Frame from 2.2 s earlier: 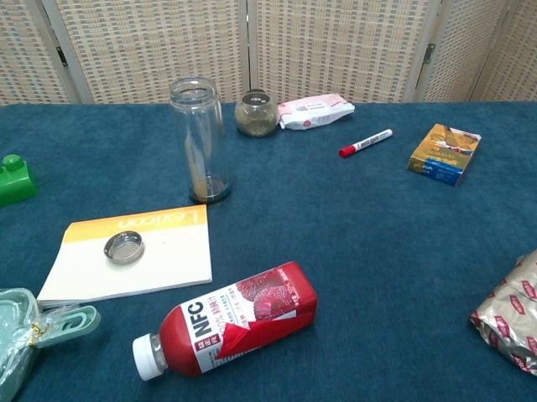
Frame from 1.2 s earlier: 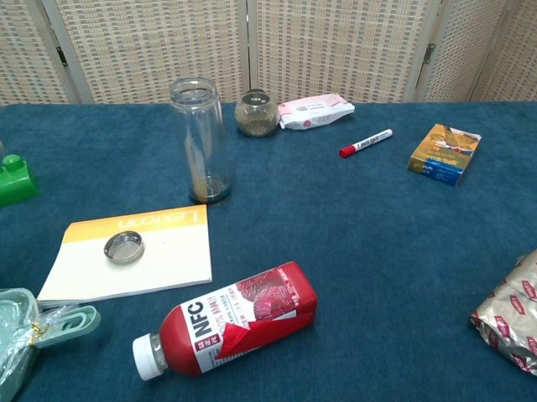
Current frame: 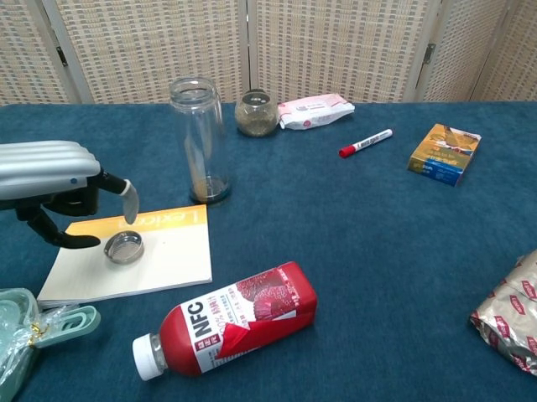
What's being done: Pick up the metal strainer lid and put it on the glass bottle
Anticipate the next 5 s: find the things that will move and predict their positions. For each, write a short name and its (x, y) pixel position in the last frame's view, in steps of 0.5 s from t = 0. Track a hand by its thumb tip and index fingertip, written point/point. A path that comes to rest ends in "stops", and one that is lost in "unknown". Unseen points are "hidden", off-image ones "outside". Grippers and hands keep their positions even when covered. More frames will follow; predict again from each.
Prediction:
metal strainer lid: (124, 248) (124, 248) (122, 245) (112, 248) (106, 249) (106, 249) (106, 249) (108, 248) (109, 238) (103, 178) (110, 97)
left robot hand: (99, 241)/(130, 222) (114, 245)/(144, 229) (107, 249)/(136, 234) (91, 248)/(118, 234) (80, 245)/(106, 229) (96, 248)/(109, 236) (100, 249)/(106, 240) (103, 246)/(106, 242) (105, 232)/(108, 230) (100, 168)/(103, 164) (107, 82)/(109, 79)

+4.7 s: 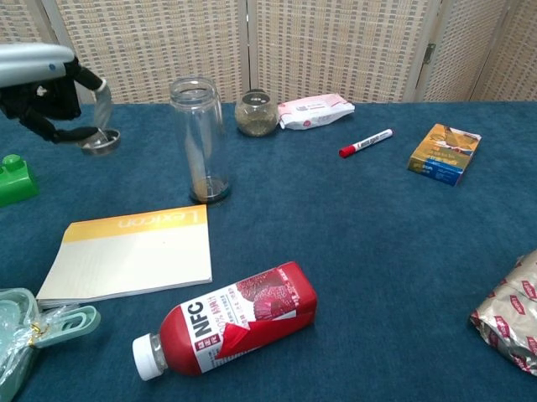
metal strainer lid: (100, 142) (117, 66) (158, 65) (194, 70) (200, 80) (193, 86) stops
left robot hand: (96, 130)/(100, 126) (114, 49)/(116, 47) (158, 48)/(159, 46) (193, 54)/(194, 50) (200, 67)/(201, 64) (196, 72)/(197, 70) (194, 73)/(203, 67) (185, 69)/(202, 60) (176, 81)/(200, 66) (177, 94)/(204, 78) (183, 102)/(208, 88)

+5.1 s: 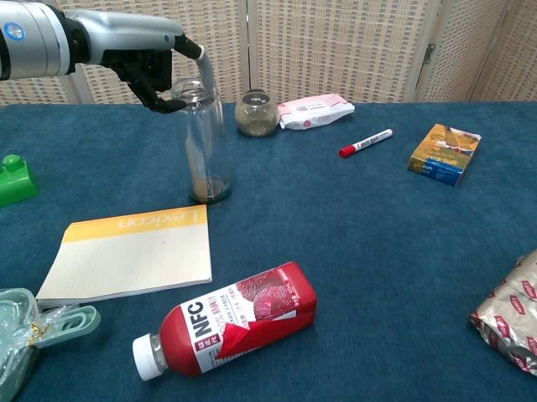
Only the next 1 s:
left robot hand: (185, 104)/(209, 90) (185, 102)/(209, 90) (154, 62)/(179, 42)

